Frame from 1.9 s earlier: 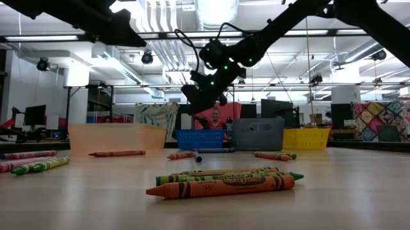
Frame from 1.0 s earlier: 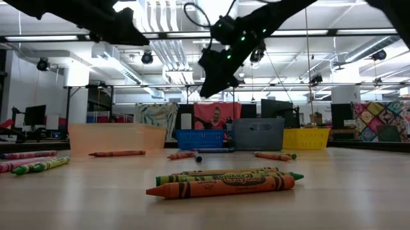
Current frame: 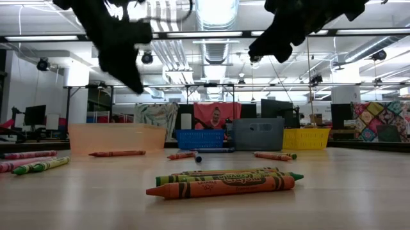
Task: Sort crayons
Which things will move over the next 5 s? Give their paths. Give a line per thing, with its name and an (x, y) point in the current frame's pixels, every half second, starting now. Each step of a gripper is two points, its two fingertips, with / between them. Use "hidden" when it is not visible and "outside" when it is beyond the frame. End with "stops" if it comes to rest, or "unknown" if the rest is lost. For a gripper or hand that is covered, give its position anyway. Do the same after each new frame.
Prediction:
red crayon: (117, 154) (117, 154) (120, 154) (125, 154) (130, 154) (137, 156) (147, 157) (149, 157) (149, 157) (149, 157) (170, 63)
red crayon: (181, 155) (181, 155) (181, 155) (181, 155) (181, 155) (181, 155) (182, 155) (184, 155) (188, 156) stops
pinkish red crayon: (119, 153) (119, 153) (120, 153) (123, 152) (126, 152) (117, 156) (115, 157) (115, 157) (114, 157) (114, 157) (111, 157)
blue crayon: (197, 157) (197, 157) (197, 157) (197, 157) (197, 157) (197, 157) (197, 157) (202, 157) (207, 157) (212, 157) (235, 156)
robot's left gripper: (137, 96)/(139, 94) (115, 144)/(115, 147) (119, 149)/(121, 153) (118, 153)/(119, 156) (122, 150)/(122, 151) (124, 144)/(124, 144) (141, 131)/(141, 131) (149, 140)/(150, 138) (139, 166)/(141, 167) (138, 160)/(138, 160) (160, 69)/(160, 69)

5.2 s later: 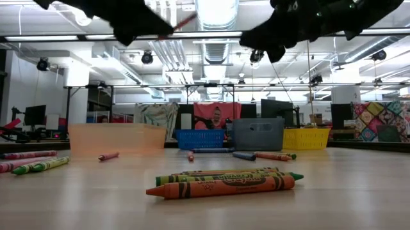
red crayon: (178, 26) (200, 10) (212, 7) (225, 4) (232, 4) (240, 19) (251, 53) (287, 92) (298, 123) hidden hidden
blue crayon: (244, 156) (259, 156) stops
robot's left gripper: (172, 28)/(172, 28) (202, 9)/(202, 9) (215, 7)/(215, 7) (223, 3)/(223, 3) (238, 5)/(238, 5) (236, 7)/(238, 3) (219, 39)/(226, 35) (197, 46)/(204, 47) (181, 47)/(187, 49) (160, 87)/(164, 87) (165, 81)/(169, 80)
robot's right gripper: (240, 39)/(239, 42) outside/(234, 7) outside outside outside outside (236, 42)/(236, 42) (280, 90)/(280, 90) (288, 125)/(291, 124) (276, 112)/(280, 111) (269, 104)/(271, 105)

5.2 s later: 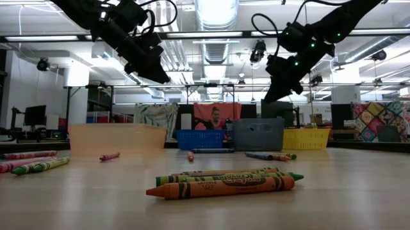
robot's left gripper: (164, 81)/(168, 80) (166, 79)/(170, 77) (155, 92)/(159, 90) (164, 76)/(166, 73) (167, 72)/(165, 68) (169, 92)/(166, 90) (175, 122)/(169, 123) (181, 145)/(170, 150) (184, 144)/(171, 149) (196, 140)/(183, 146) (190, 156)/(184, 159)
robot's right gripper: (265, 102)/(267, 103) (267, 104)/(269, 105) (263, 100)/(265, 101) (248, 84)/(249, 85) (246, 80)/(247, 82) (281, 97)/(282, 100) (332, 109)/(333, 112) (335, 110)/(335, 112) (333, 110)/(333, 112) (329, 110)/(329, 112) (326, 109)/(327, 111)

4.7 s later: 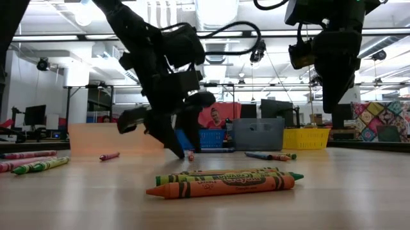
red crayon: (191, 156) (193, 156) (199, 133) (202, 90) (206, 48) (208, 28) (210, 24) (210, 22) (211, 20) (230, 42) (270, 86)
robot's left gripper: (195, 152)/(182, 158) (187, 157)/(186, 158) (192, 131)/(192, 131) (203, 78)/(203, 78) (205, 38)/(205, 38) (207, 28)/(207, 28) (209, 26)/(209, 26) (209, 23)/(209, 23) (210, 22)/(210, 22) (209, 34)/(210, 29) (197, 54)/(200, 51)
robot's right gripper: (328, 110)/(329, 112) (326, 109)/(326, 111) (289, 95)/(288, 97) (238, 43)/(238, 45) (219, 18)/(219, 20) (213, 17)/(213, 19) (217, 29)/(217, 31) (208, 9)/(210, 14) (204, 12)/(204, 12) (218, 34)/(218, 34) (262, 92)/(262, 92)

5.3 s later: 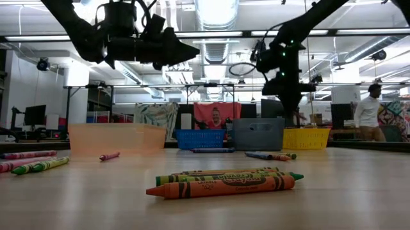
robot's left gripper: (195, 54)/(198, 51) (198, 47)/(201, 43) (193, 35)/(194, 30) (171, 51)/(172, 49) (172, 46)/(174, 44) (170, 43)/(173, 42) (171, 40)/(174, 39) (175, 45)/(177, 43) (179, 62)/(180, 59) (148, 72)/(151, 68) (129, 88)/(136, 82)
robot's right gripper: (291, 117)/(292, 117) (291, 123)/(291, 123) (297, 126)/(297, 126) (288, 127)/(288, 127) (295, 131)/(295, 131) (294, 136)/(297, 135) (289, 126)/(294, 125) (262, 95)/(265, 97) (250, 76)/(251, 79) (251, 74)/(252, 76) (256, 79)/(257, 81)

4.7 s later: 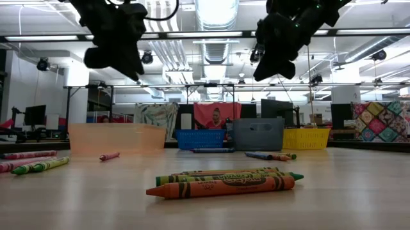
pinkish red crayon: (110, 157) (110, 157) (110, 157) (106, 157) (122, 139) (179, 60) (218, 10) (222, 4) (223, 4) (223, 6) (222, 9)
robot's left gripper: (136, 79)/(140, 74) (123, 107)/(132, 102) (107, 143)/(117, 145) (107, 156)/(113, 158) (132, 135)/(132, 135) (202, 16)/(202, 16) (220, 1)/(220, 1) outside outside outside (210, 17)/(215, 11)
robot's right gripper: (256, 77)/(257, 80) (256, 80)/(257, 82) (259, 81)/(259, 83) (259, 82)/(260, 84) (257, 92)/(258, 94) (233, 46)/(233, 49) (229, 20)/(227, 26) (221, 5)/(220, 11) (207, 19)/(207, 23) (208, 19)/(208, 19) (219, 53)/(219, 53)

